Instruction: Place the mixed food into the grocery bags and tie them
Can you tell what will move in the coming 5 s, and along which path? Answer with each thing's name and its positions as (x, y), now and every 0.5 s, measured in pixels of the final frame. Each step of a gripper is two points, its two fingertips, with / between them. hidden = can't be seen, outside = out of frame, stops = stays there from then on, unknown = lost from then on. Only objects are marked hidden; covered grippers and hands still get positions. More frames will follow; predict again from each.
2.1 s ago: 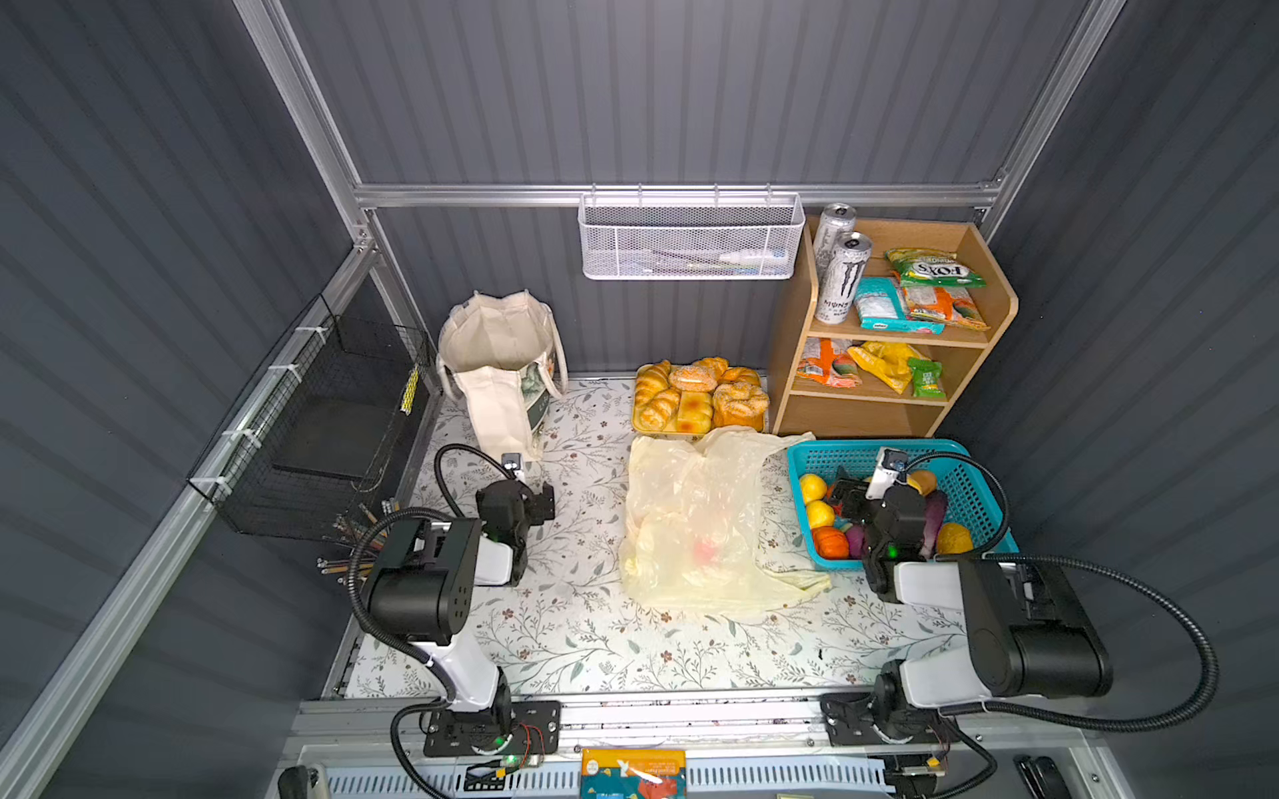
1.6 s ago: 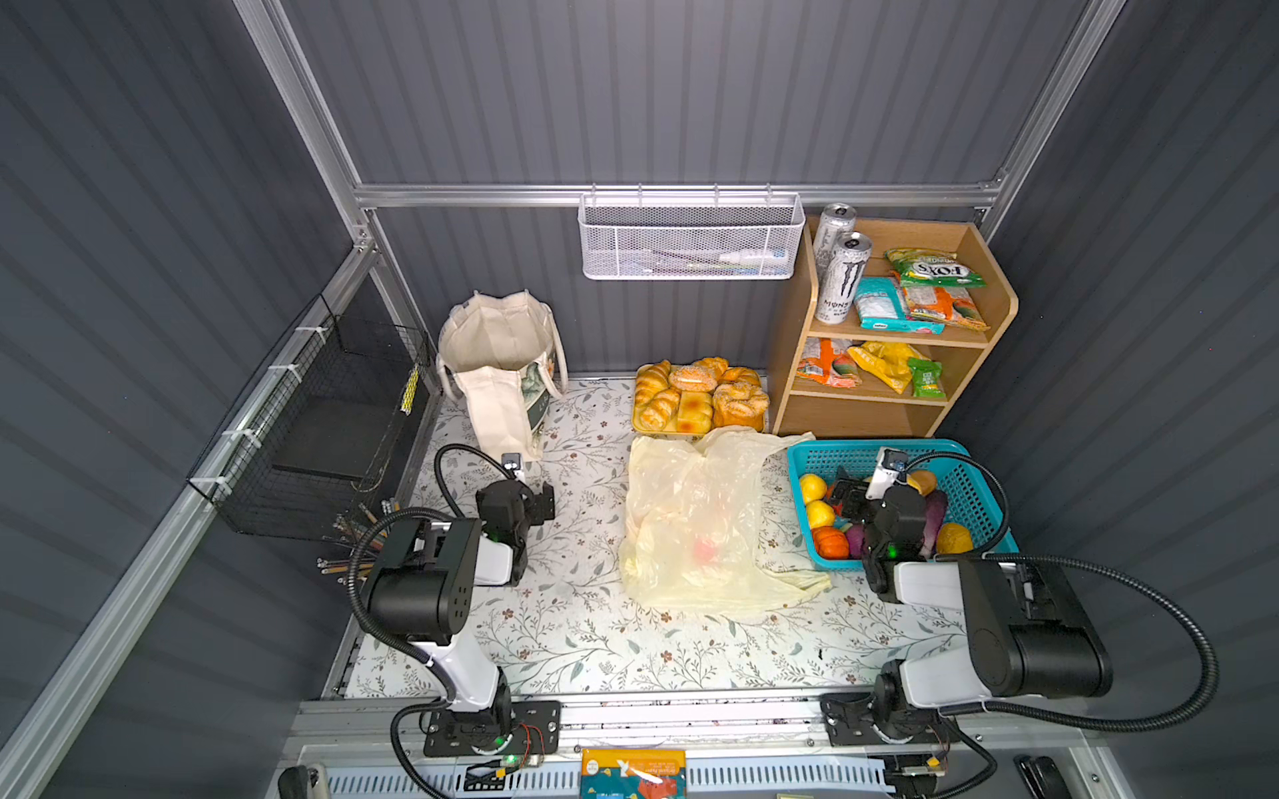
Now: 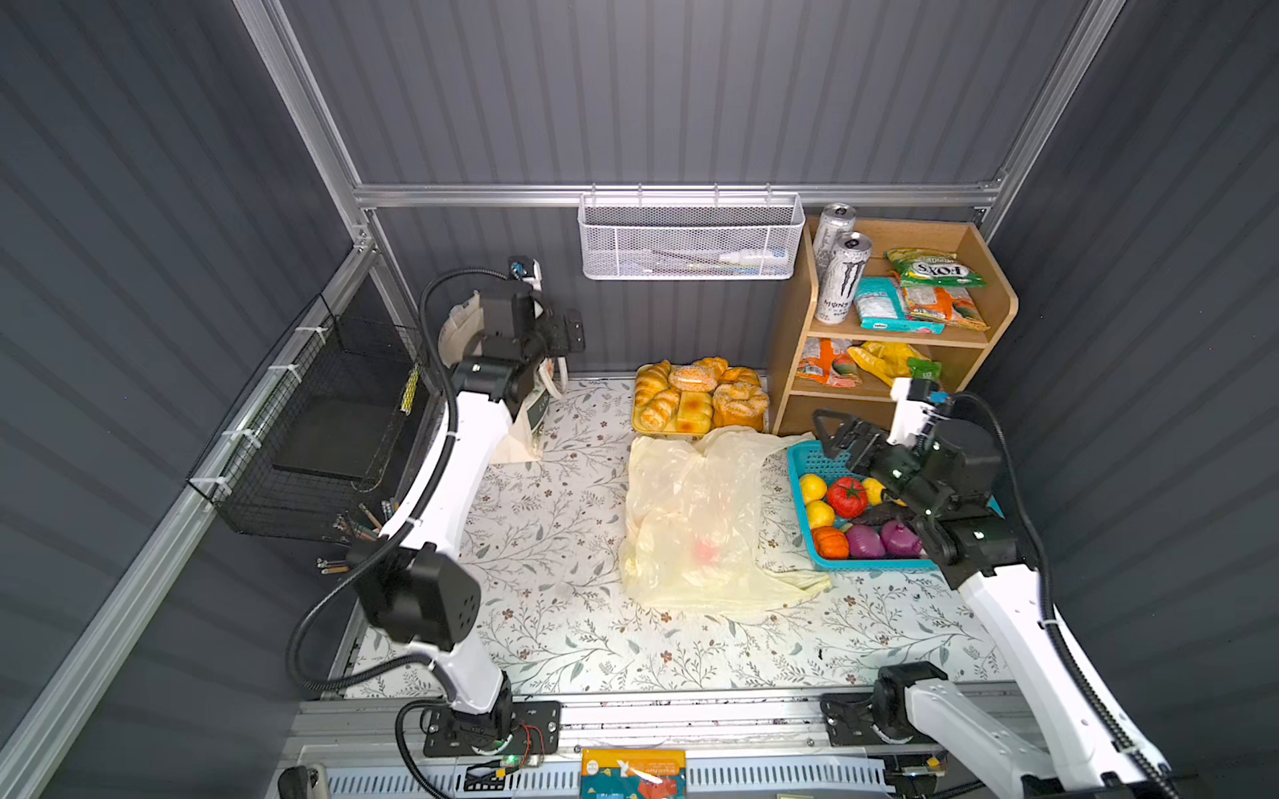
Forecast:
cream canvas tote bag: (500, 374) (500, 374) (501, 373) (517, 381) (558, 429) (568, 479) (573, 514) (574, 517) (578, 507) stops
robot's left gripper: (520, 321)/(575, 318) (524, 342)/(573, 345) (521, 351)/(556, 355) (544, 359)/(546, 360) (540, 362)/(543, 363) (552, 403)/(554, 404) (572, 452)/(574, 453) (603, 493)/(605, 493) (599, 425)/(647, 438) (501, 410)/(551, 411) (502, 458)/(539, 456)
robot's right gripper: (821, 411)/(859, 425) (729, 448)/(770, 453) (722, 462)/(765, 464) (729, 465)/(775, 467) (743, 452)/(793, 453) (716, 444)/(758, 444) (674, 439)/(712, 442) (667, 432)/(706, 438) (671, 422)/(711, 429) (613, 425)/(656, 426) (608, 460)/(635, 458)

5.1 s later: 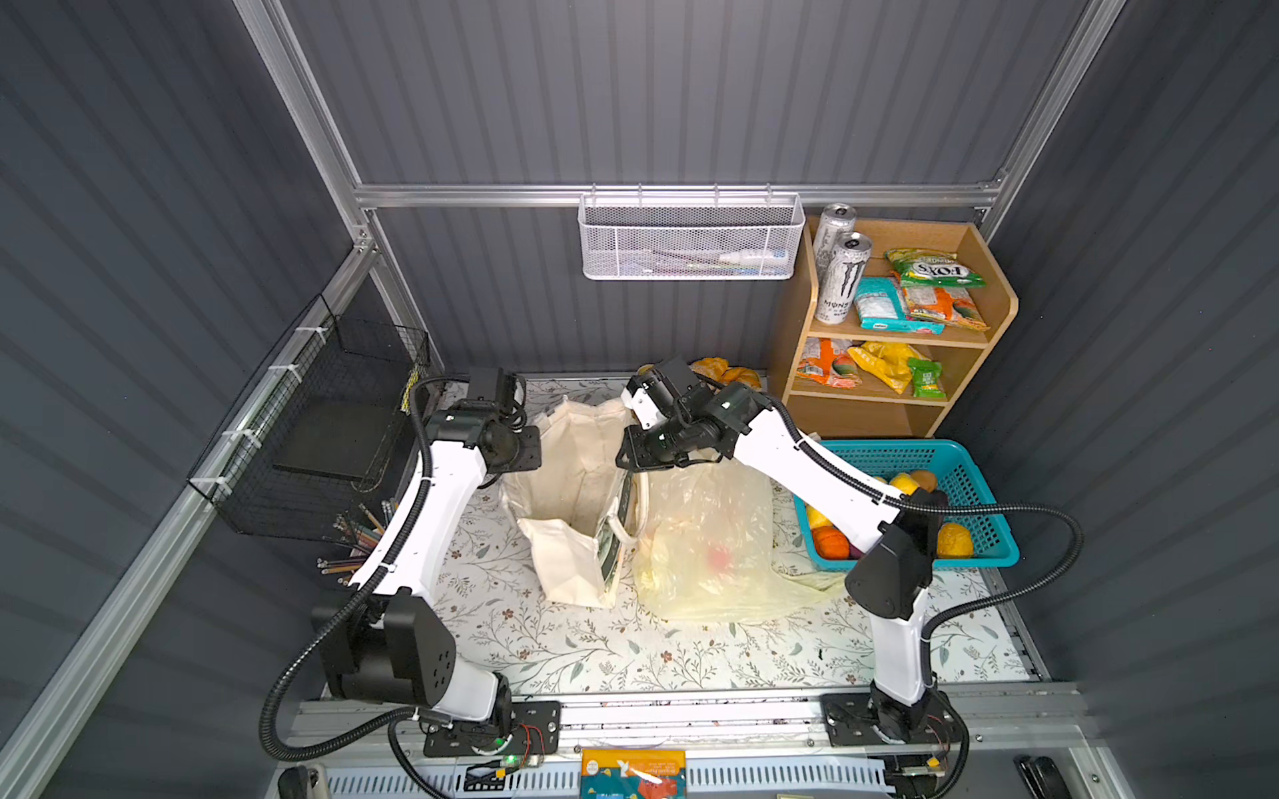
cream canvas tote bag: (576, 499) (593, 498) (602, 496) stops
white Monster drink can: (843, 278) (843, 278) (843, 278) (843, 278) (843, 278) (844, 277) (845, 276) (848, 272) (833, 269) (727, 306) (605, 415)
robot's left gripper: (514, 458)/(535, 456) (529, 457)/(531, 457) (540, 456)/(541, 456) (548, 456)/(549, 455) stops
robot's right gripper: (616, 462)/(630, 461) (687, 468)/(689, 468) (669, 452)/(697, 454) (818, 289)/(864, 307) (856, 254)/(901, 271) (841, 256)/(887, 264) (828, 262)/(865, 267) (832, 260)/(861, 263) (845, 242)/(877, 245) (709, 292)/(737, 284) (590, 404)/(614, 389)

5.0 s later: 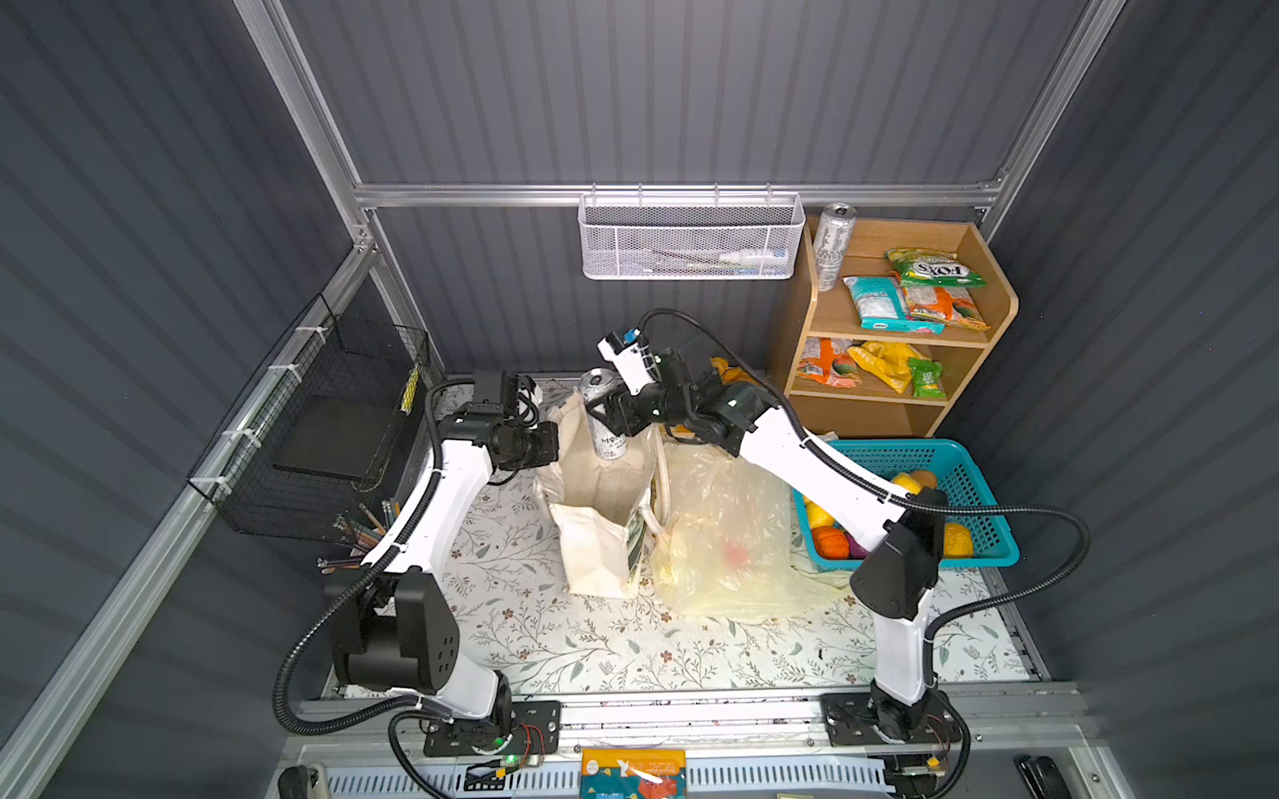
white Monster drink can: (605, 415) (598, 447) (599, 462) stops
teal snack packet: (893, 306) (893, 306) (893, 306) (893, 306) (893, 306) (893, 306) (893, 306) (892, 305) (885, 304) (879, 302) (864, 298)
robot's right gripper: (590, 404)/(614, 389) (579, 444)/(600, 427) (578, 467)/(598, 451) (575, 458)/(603, 435) (642, 354)/(676, 333) (883, 288)/(916, 313) (936, 303)/(958, 338) (929, 297)/(953, 330) (921, 305)/(947, 336) (904, 302)/(925, 325) (883, 315)/(891, 323)

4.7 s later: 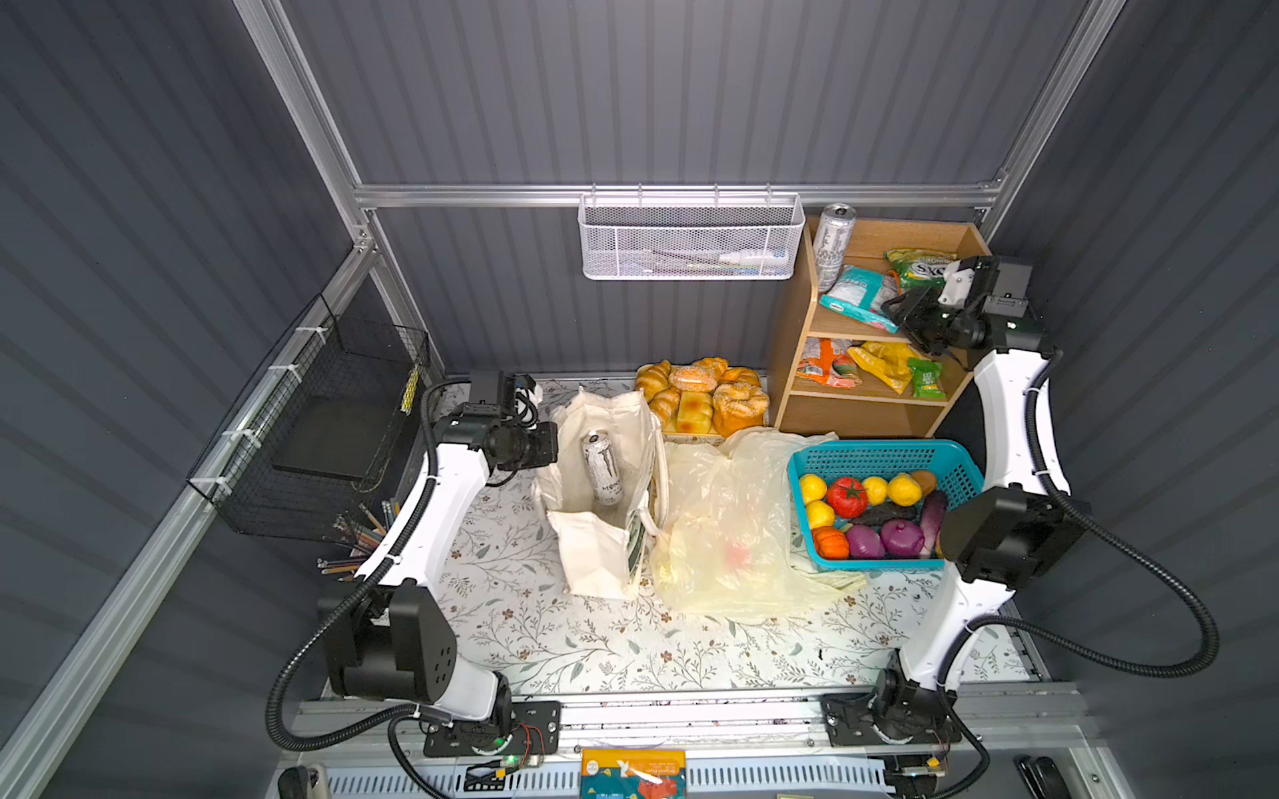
teal snack packet: (865, 298) (863, 298) (863, 298) (859, 294) (856, 294) (855, 294) (840, 296) (807, 323) (705, 335) (632, 392) (613, 465)
robot's right gripper: (884, 305)/(900, 323) (885, 321)/(887, 323) (892, 323)/(898, 330) (853, 308)/(881, 319) (847, 317)/(876, 316) (852, 318)/(855, 318) (865, 288)/(868, 288) (837, 275)/(839, 276) (720, 302)/(721, 303) (630, 358)/(631, 358) (604, 416)/(622, 422)

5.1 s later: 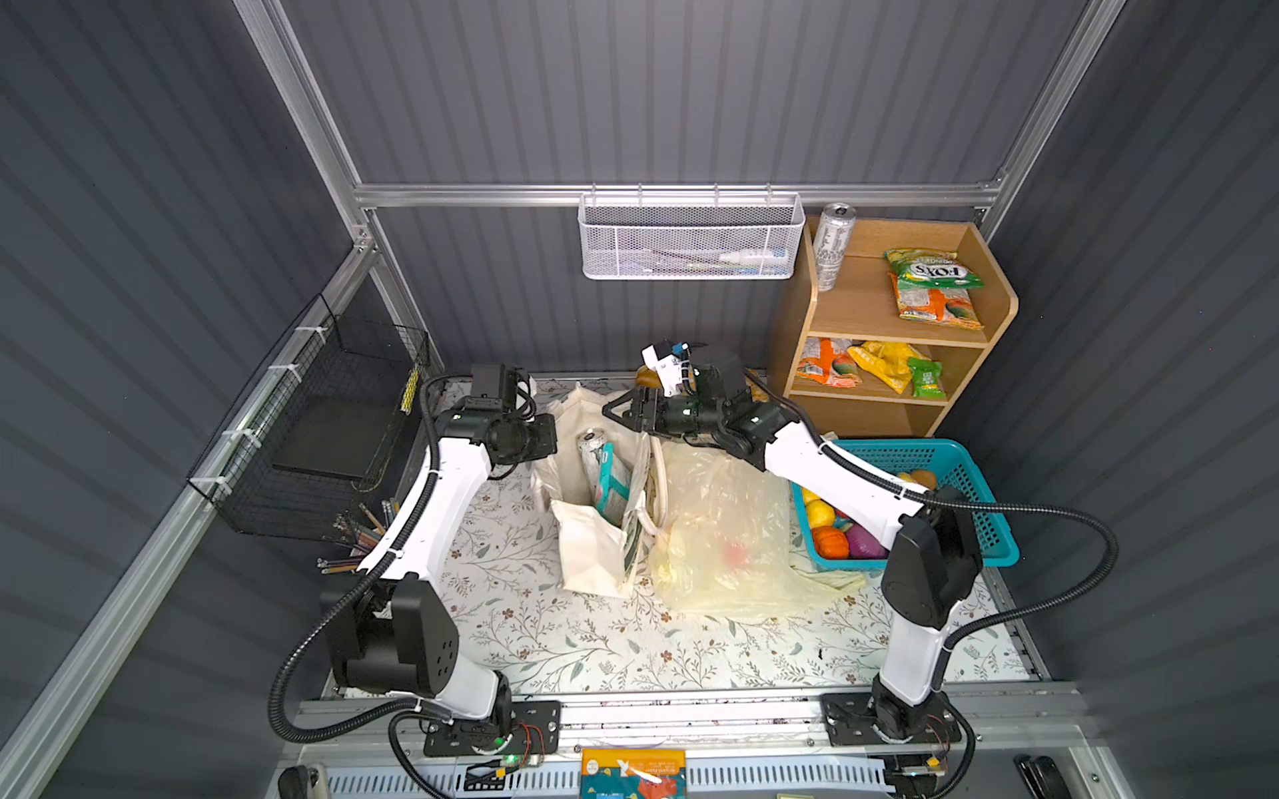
cream canvas tote bag: (598, 489) (572, 475) (532, 453) (518, 453) stops
pale yellow plastic bag: (731, 527) (719, 525) (715, 523) (715, 523) (715, 522) (694, 513) (677, 507) stops
white Monster drink can: (598, 467) (570, 457) (518, 437) (514, 439) hidden hidden hidden (514, 439) stops
teal snack packet: (610, 479) (580, 467) (536, 447) (528, 447) hidden hidden hidden (528, 447) stops
robot's left gripper: (550, 442)/(551, 442) (511, 435)/(512, 434) (475, 413)/(482, 411) (444, 371)/(497, 360) (564, 396)/(616, 397) (567, 405)/(619, 404) (591, 441)/(640, 446) (628, 498)/(675, 514) (636, 501)/(682, 520) (680, 489)/(726, 512) (683, 487)/(700, 494)
robot's right gripper: (603, 411)/(622, 417) (646, 377)/(668, 379) (696, 469)/(730, 474) (740, 497)/(782, 504) (740, 522)/(782, 538) (731, 521)/(745, 529) (712, 460)/(728, 469) (714, 488)/(740, 506) (706, 476)/(707, 478) (693, 458)/(694, 459) (694, 463)/(696, 465)

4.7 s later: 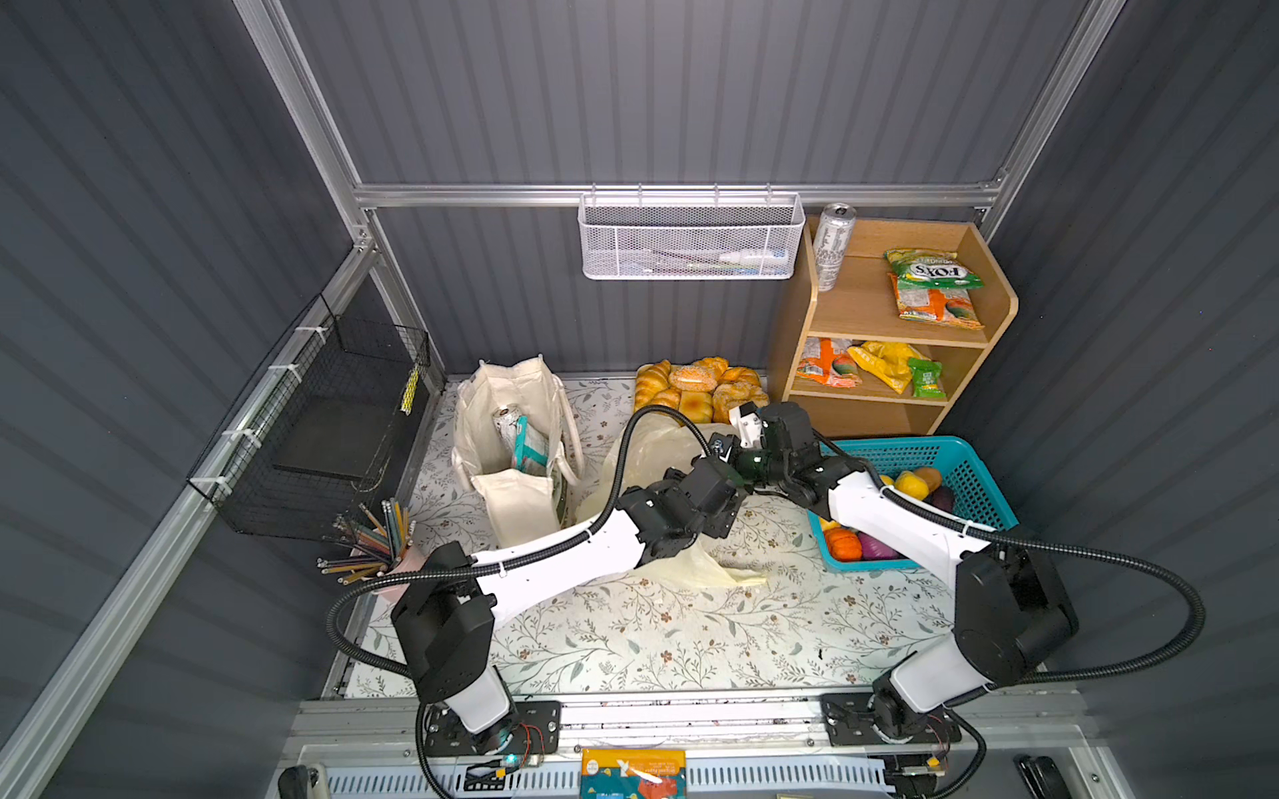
yellow lemon: (829, 515) (829, 515) (829, 515) (829, 516) (829, 517) (827, 513) (821, 483) (737, 469) (710, 478) (706, 489) (707, 491)
robot's left gripper: (685, 482)/(727, 501) (687, 490)/(688, 490) (677, 487)/(678, 487) stops
robot's right gripper: (692, 461)/(693, 462) (693, 458)/(695, 460) (800, 426)/(820, 446) (819, 499)/(855, 516) (818, 508)/(851, 524) (817, 504)/(842, 515) (822, 466)/(843, 480) (730, 456)/(745, 467) (696, 442)/(720, 459) (783, 432)/(805, 451) (806, 479)/(834, 500)

